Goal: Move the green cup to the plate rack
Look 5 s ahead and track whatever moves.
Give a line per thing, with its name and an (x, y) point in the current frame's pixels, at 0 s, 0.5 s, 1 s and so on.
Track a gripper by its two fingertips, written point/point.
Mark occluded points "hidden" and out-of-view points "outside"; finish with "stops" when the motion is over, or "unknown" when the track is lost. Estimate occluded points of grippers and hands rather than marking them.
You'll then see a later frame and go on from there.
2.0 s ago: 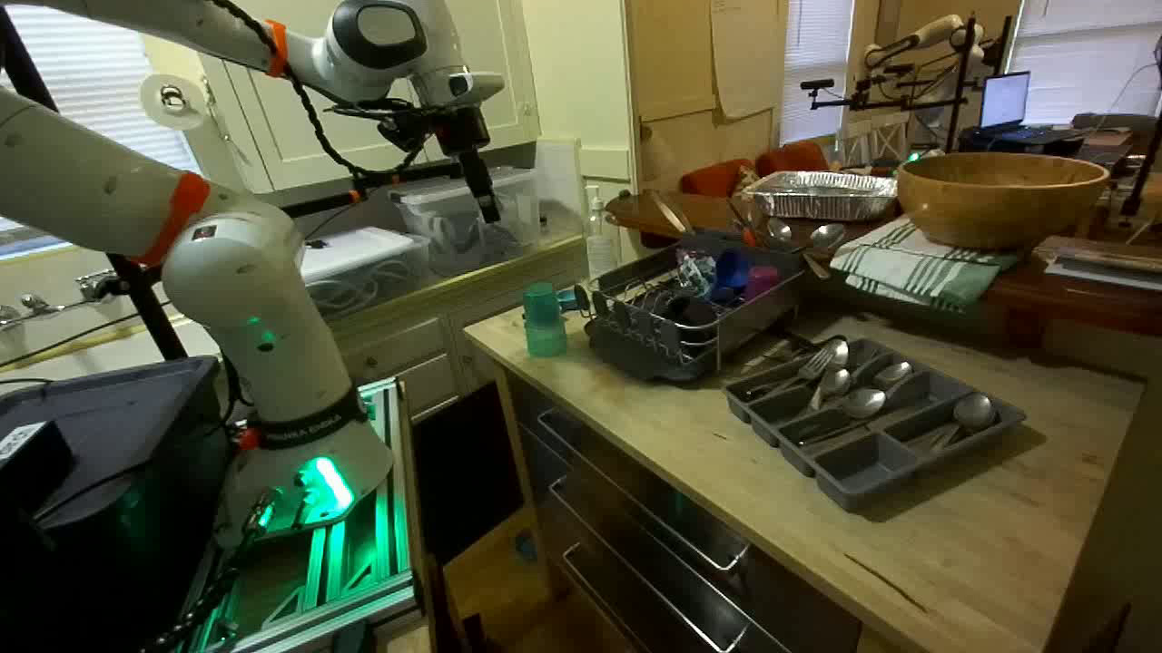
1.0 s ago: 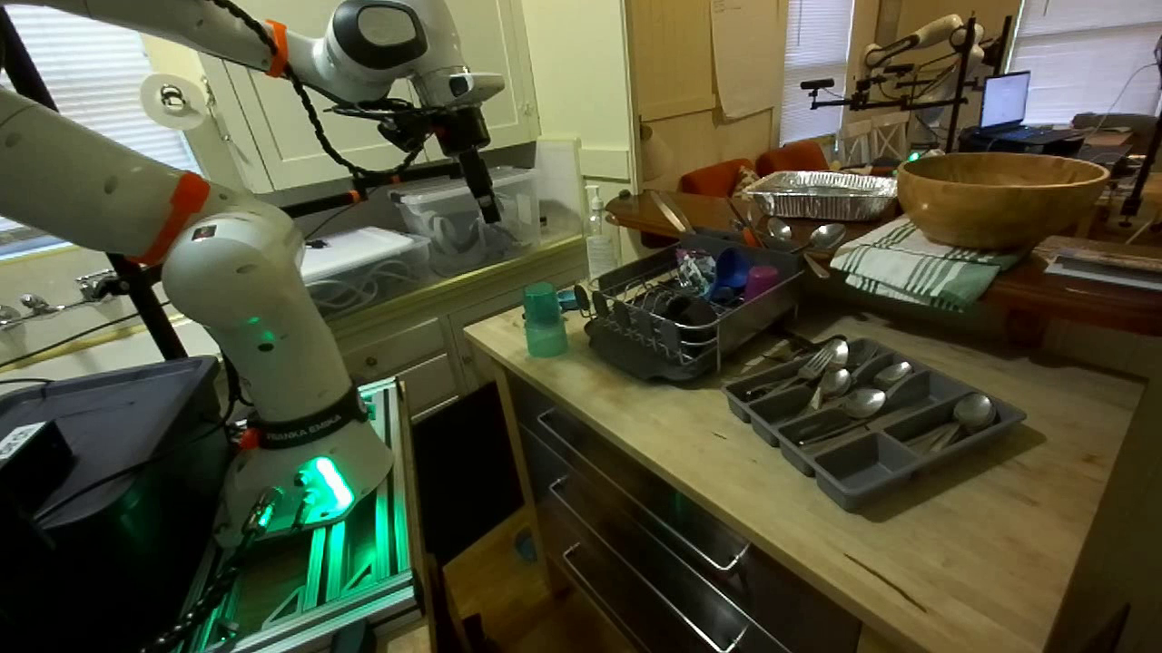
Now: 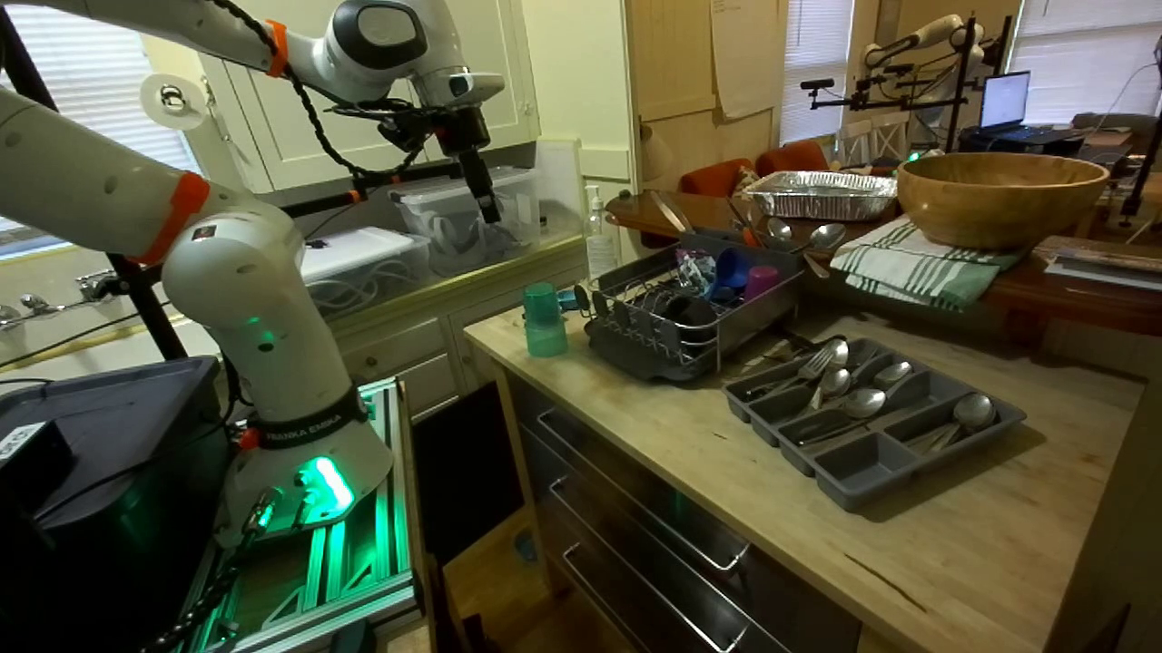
green translucent cup: (543, 319) (543, 319) (543, 319) (543, 319) (543, 319) (543, 319) (543, 319) (543, 319) (542, 310) (539, 281) (566, 271)
gripper: (496, 223)/(497, 224) (502, 220)/(503, 219) (511, 242)/(501, 231) (509, 263)/(494, 251) (521, 276)/(507, 263) (536, 292)/(519, 280) (548, 300)/(529, 290) (553, 302)/(537, 294) (550, 294)/(536, 287) (544, 242)/(532, 241) (582, 198)/(573, 195)

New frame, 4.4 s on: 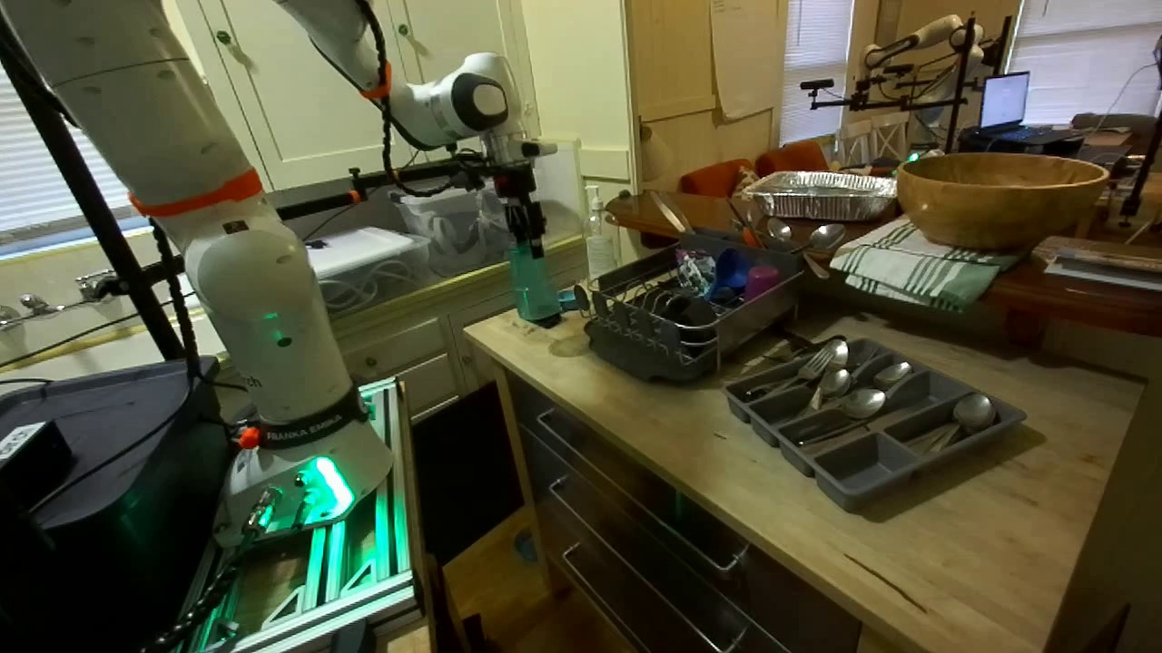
green translucent cup: (534, 283) (560, 273) (587, 264) (608, 256) (604, 260) (603, 261) (605, 261) (607, 264) (609, 271) (620, 274) (634, 278)
metal spoon: (772, 232) (772, 232) (772, 232) (781, 243) (828, 296) (874, 340) (886, 348) stops
gripper: (540, 257)/(527, 254) (572, 202)/(563, 200) (614, 207)/(605, 201) (609, 240)/(599, 230) (607, 239)/(596, 231) (613, 238)/(602, 232) (617, 238)/(606, 232) (622, 237)/(610, 232) (626, 242)/(613, 236) (624, 252)/(612, 246) (615, 262)/(599, 255)

